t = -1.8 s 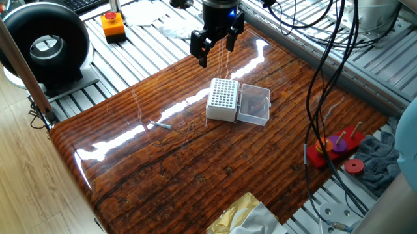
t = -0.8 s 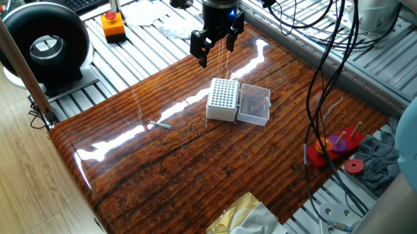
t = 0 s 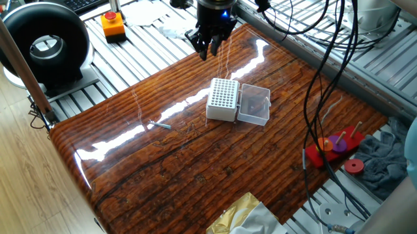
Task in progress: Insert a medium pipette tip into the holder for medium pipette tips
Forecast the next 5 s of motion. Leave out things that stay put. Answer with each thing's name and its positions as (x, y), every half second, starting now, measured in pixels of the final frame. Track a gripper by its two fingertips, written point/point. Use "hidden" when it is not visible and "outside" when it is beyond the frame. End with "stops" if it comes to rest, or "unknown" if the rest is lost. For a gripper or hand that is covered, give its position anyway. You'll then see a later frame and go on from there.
gripper: (210, 57)/(210, 57) (207, 54)/(207, 54) (207, 55)/(208, 55) (207, 56)/(207, 56) (206, 61)/(207, 61) (183, 75)/(183, 75) (162, 95)/(162, 95) (154, 97)/(154, 97) (140, 87)/(140, 87) (141, 87)/(141, 87) (149, 93)/(149, 93)

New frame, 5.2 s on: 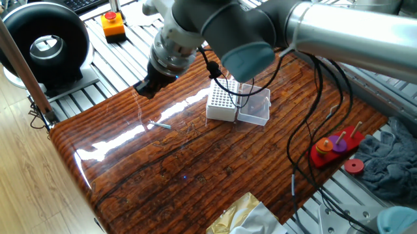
gripper: (151, 95)/(151, 95) (153, 99)/(153, 98) (150, 100)/(151, 100) (149, 99)/(149, 99) (149, 98)/(149, 98) (142, 101)/(142, 101) (136, 104)/(136, 103) (137, 109)/(137, 109) (140, 118)/(140, 117) (139, 122)/(140, 122) (142, 123)/(142, 122)

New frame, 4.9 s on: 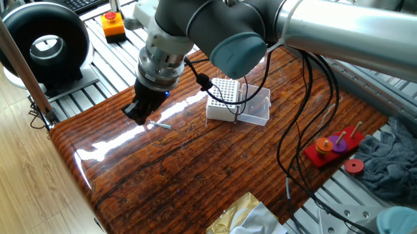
gripper: (141, 122)/(142, 122) (142, 124)/(143, 123) (151, 123)/(151, 123) (155, 121)/(155, 120) (158, 116)/(158, 116) (163, 117)/(163, 116) (163, 122)/(165, 120) (161, 124)/(170, 113) (156, 120)/(163, 111) (148, 112)/(154, 105) (141, 102)/(147, 95)

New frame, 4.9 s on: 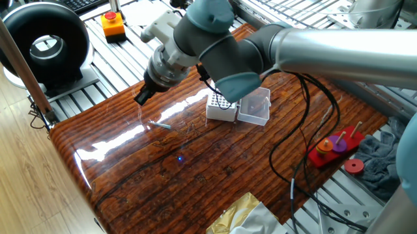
gripper: (141, 102)/(147, 95) (146, 103)/(152, 97) (151, 110)/(156, 105) (156, 116)/(161, 111) (159, 118)/(164, 113) (160, 119)/(165, 114) (162, 121)/(166, 116) (163, 120)/(167, 116) (163, 121)/(167, 117) (161, 122)/(166, 117) (161, 117)/(165, 112)

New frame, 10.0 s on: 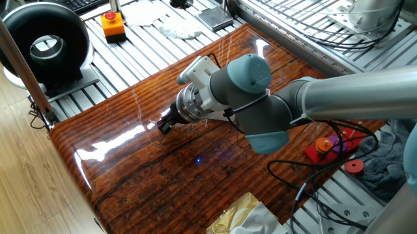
translucent pipette tip: (161, 125) (162, 123) (162, 122) (162, 122) (159, 121) (158, 119) (155, 117) (152, 115) (163, 122) (171, 127) (175, 129)
gripper: (161, 123)/(166, 118) (163, 122)/(167, 118) (164, 121)/(167, 119) (165, 121)/(166, 120) (163, 120)/(164, 120) (162, 119)/(162, 119) (159, 116)/(159, 116) (154, 113)/(154, 113) (157, 115)/(157, 114) (160, 120)/(160, 120) (164, 122)/(164, 122)

